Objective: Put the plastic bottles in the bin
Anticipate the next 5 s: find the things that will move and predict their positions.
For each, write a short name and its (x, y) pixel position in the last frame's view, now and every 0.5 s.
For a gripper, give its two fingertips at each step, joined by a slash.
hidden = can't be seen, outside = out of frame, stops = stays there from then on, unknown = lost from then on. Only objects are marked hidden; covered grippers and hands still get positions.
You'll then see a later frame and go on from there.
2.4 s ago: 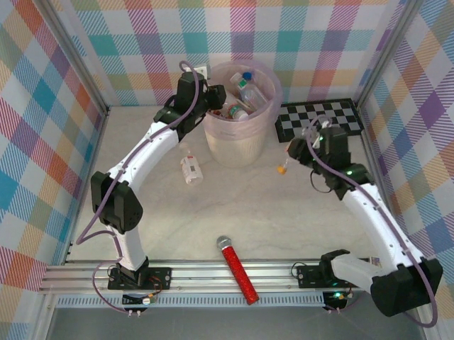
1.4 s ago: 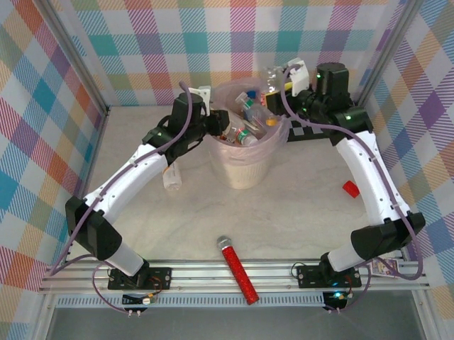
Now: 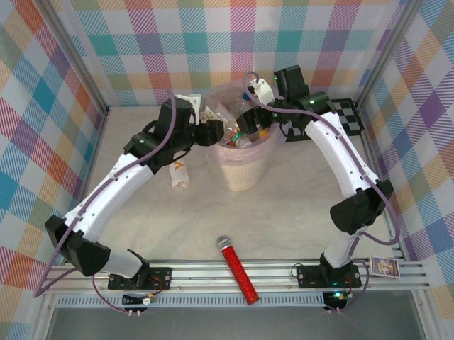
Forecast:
bottle with white and orange label: (178, 169) (184, 168) (192, 165) (194, 160) (184, 158) (178, 146) (175, 131) (178, 127) (195, 114) (233, 90) (268, 93)
robot's left gripper: (202, 125)/(219, 126) (159, 150)/(176, 143) (169, 170)/(188, 160) (182, 165)/(196, 156) (185, 166)/(196, 158) (169, 146)/(178, 135) (182, 140)/(183, 127) (182, 136)/(182, 122) (187, 131)/(186, 118) (176, 124)/(182, 102) (179, 120)/(201, 108)
robot's right gripper: (238, 124)/(255, 113) (248, 111)/(270, 102) (274, 129)/(299, 125) (273, 136)/(297, 133) (269, 141)/(291, 138) (257, 155)/(275, 145) (206, 156)/(225, 142) (184, 147)/(202, 135) (183, 143)/(197, 135) (201, 119)/(217, 111) (276, 100)/(294, 97)

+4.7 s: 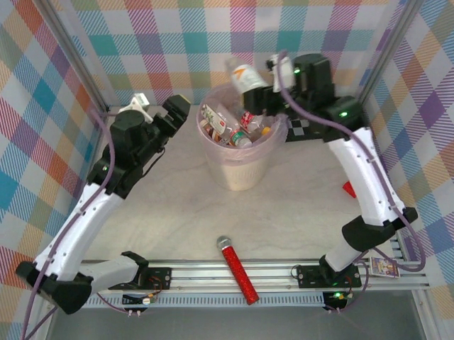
clear bottle with red label and yellow cap: (249, 117) (249, 117) (246, 114) (243, 111) (240, 109) (238, 107) (233, 104) (230, 103) (230, 102) (228, 101) (224, 97)
bottle with white and orange label: (248, 81) (281, 101) (275, 104) (268, 107) (263, 110) (261, 112) (256, 113) (254, 114) stops
robot's left gripper: (172, 120)/(186, 101) (179, 117)/(202, 108) (185, 119)/(208, 113) (187, 121)/(210, 115) (187, 121)/(210, 115) (186, 120)/(209, 115) (192, 122)/(214, 116) (192, 122)/(213, 116) (187, 116)/(210, 110) (178, 121)/(202, 114) (180, 121)/(203, 115)
robot's right gripper: (243, 98)/(260, 94) (279, 115)/(296, 113) (268, 119)/(282, 118) (256, 112)/(267, 112) (261, 118)/(283, 115) (263, 109)/(278, 106) (252, 112)/(264, 111) (253, 117)/(265, 113) (249, 109)/(266, 105) (246, 110)/(260, 107) (246, 110)/(262, 107)

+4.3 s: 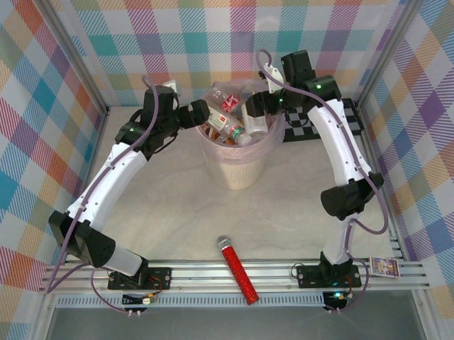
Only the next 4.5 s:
clear bottle with red label and yellow cap: (229, 102) (225, 98) (221, 95) (223, 97) (229, 102) stops
robot's left gripper: (179, 115)/(203, 108) (181, 127)/(204, 121) (170, 88)/(189, 80) (188, 84)/(202, 78) (189, 96)/(205, 91) (167, 88)/(192, 80) (125, 153)/(151, 143) (128, 176)/(152, 167) (136, 168)/(160, 163) (141, 171)/(165, 168)
robot's right gripper: (248, 110)/(263, 106) (243, 111)/(256, 108) (254, 104)/(272, 101) (251, 114)/(268, 112) (247, 113)/(263, 110) (251, 96)/(273, 92) (304, 131)/(328, 135) (304, 159)/(327, 163) (301, 163)/(324, 164) (297, 166)/(320, 166)

